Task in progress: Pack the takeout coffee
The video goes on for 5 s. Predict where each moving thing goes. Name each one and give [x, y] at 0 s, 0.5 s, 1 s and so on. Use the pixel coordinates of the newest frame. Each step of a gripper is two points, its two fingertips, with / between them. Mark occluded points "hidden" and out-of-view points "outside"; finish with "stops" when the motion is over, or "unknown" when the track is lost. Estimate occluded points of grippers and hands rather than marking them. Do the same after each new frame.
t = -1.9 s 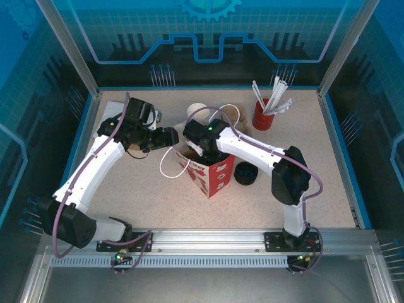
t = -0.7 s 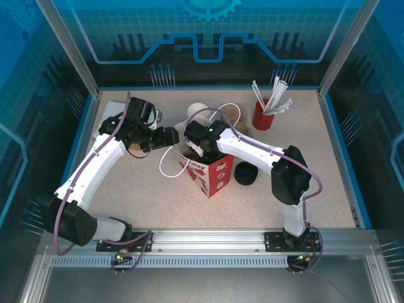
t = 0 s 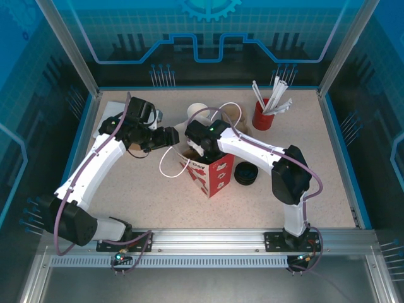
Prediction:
robot's left gripper: [161, 145]/[176, 141] [163, 144]/[178, 140] [163, 146]/[178, 141] [162, 145]/[178, 141] [160, 144]/[178, 138] [154, 140]/[173, 135] [149, 138]/[169, 133] [144, 139]/[165, 133] [140, 140]/[162, 134] stops
robot's right gripper: [203, 175]/[219, 161] [198, 169]/[216, 155] [196, 158]/[216, 144] [194, 149]/[214, 137] [202, 135]/[223, 126] [220, 122]/[240, 116] [245, 119]/[263, 118] [279, 125]/[293, 127] [283, 128]/[296, 130] [278, 118]/[289, 120] [273, 110]/[283, 112]

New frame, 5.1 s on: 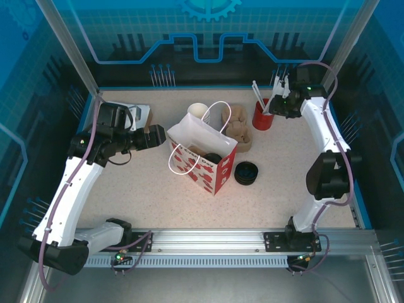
white wrapped straw: [271, 104] [271, 104] [272, 103] [279, 98] [273, 92] [248, 99] [219, 119] [208, 134] [204, 152] hidden hidden
robot's left gripper: [140, 141]/[162, 135] [140, 141]/[162, 136] [140, 142]/[162, 137] [139, 142]/[162, 137] [140, 142]/[162, 137] [138, 139]/[161, 134] [137, 139]/[160, 134] [137, 139]/[160, 134] [137, 139]/[160, 134] [133, 138]/[156, 132] [117, 133]/[139, 125]
robot's right gripper: [273, 110]/[282, 112] [273, 112]/[277, 112] [276, 108]/[277, 108] [292, 104]/[293, 104] [295, 98]/[296, 97] [268, 106]/[269, 105] [238, 122]/[238, 121] [221, 130]/[222, 129] [203, 135]/[207, 131] [204, 122]/[212, 113] [227, 123]/[244, 109]

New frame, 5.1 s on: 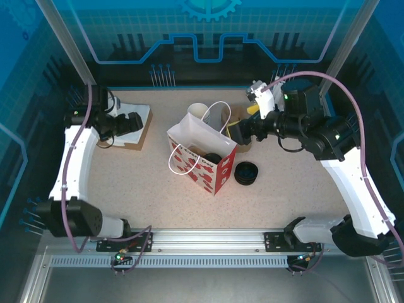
white paper napkin: [122, 122] [122, 122] [122, 122] [122, 122] [122, 122] [122, 122] [123, 123] [124, 123] [134, 101] [166, 102] [186, 111]
robot's left gripper: [116, 133]/[138, 126] [116, 139]/[131, 128] [118, 142]/[124, 130] [120, 143]/[125, 132] [122, 142]/[125, 135] [124, 140]/[125, 138] [123, 136]/[123, 135] [120, 115]/[120, 115] [128, 91]/[128, 91] [151, 89]/[151, 89] [168, 103]/[168, 103]
robot's right gripper: [229, 127]/[248, 112] [242, 133]/[264, 119] [245, 134]/[268, 121] [246, 133]/[268, 121] [244, 132]/[266, 120] [243, 131]/[265, 120] [243, 131]/[266, 119] [248, 133]/[271, 121] [247, 134]/[269, 116] [224, 128]/[237, 99] [217, 124]/[227, 89]

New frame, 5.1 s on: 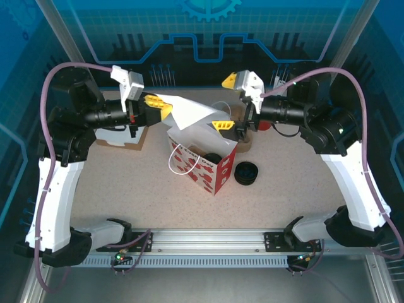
white paper napkin: [189, 112] [197, 124] [199, 124] [201, 125] [202, 124] [202, 118] [206, 115] [208, 121] [209, 128] [209, 137] [207, 142]
robot's left gripper: [171, 106]/[171, 106] [183, 117]/[183, 117] [185, 116]/[185, 116] [186, 115]/[186, 116] [181, 107]/[185, 121] [161, 110]/[171, 125] [142, 120]/[158, 123] [155, 126]/[170, 124] [165, 131]/[175, 129] [170, 130]/[174, 130] [171, 130]/[174, 129]
robot's right gripper: [214, 122]/[224, 87] [197, 118]/[206, 93] [196, 127]/[200, 112] [197, 123]/[198, 118] [200, 117]/[200, 117] [207, 112]/[207, 112] [210, 110]/[211, 110] [211, 115]/[211, 115] [211, 120]/[212, 120] [208, 129]/[208, 128] [205, 141]/[205, 140]

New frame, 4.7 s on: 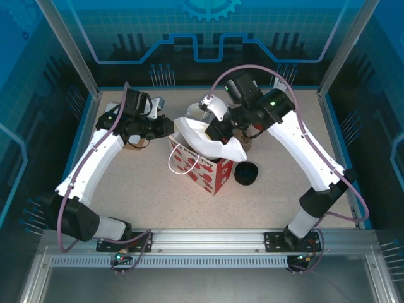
robot's left gripper: [171, 130]/[174, 130] [172, 130]/[174, 129] [172, 130]/[174, 129] [171, 130]/[175, 129] [168, 129]/[177, 126] [160, 115]/[174, 112] [132, 123]/[155, 119] [124, 140]/[148, 137] [124, 150]/[147, 147] [127, 152]/[149, 150] [128, 152]/[150, 151]
robot's right gripper: [207, 135]/[207, 134] [203, 142]/[203, 141] [198, 142]/[199, 142] [193, 139]/[199, 132] [205, 127]/[215, 115] [245, 120]/[265, 107] [271, 133]/[298, 126] [280, 145]/[306, 146] [273, 155]/[296, 155] [266, 151]/[288, 151] [260, 147]/[280, 143]

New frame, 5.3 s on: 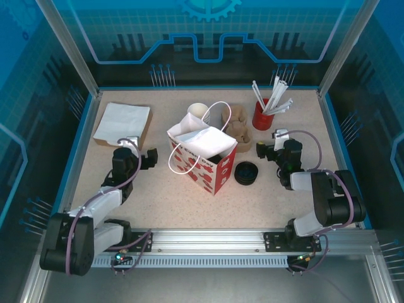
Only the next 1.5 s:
robot's left gripper: [130, 150]/[152, 149] [136, 146]/[156, 147] [134, 141]/[154, 142] [134, 141]/[154, 142]

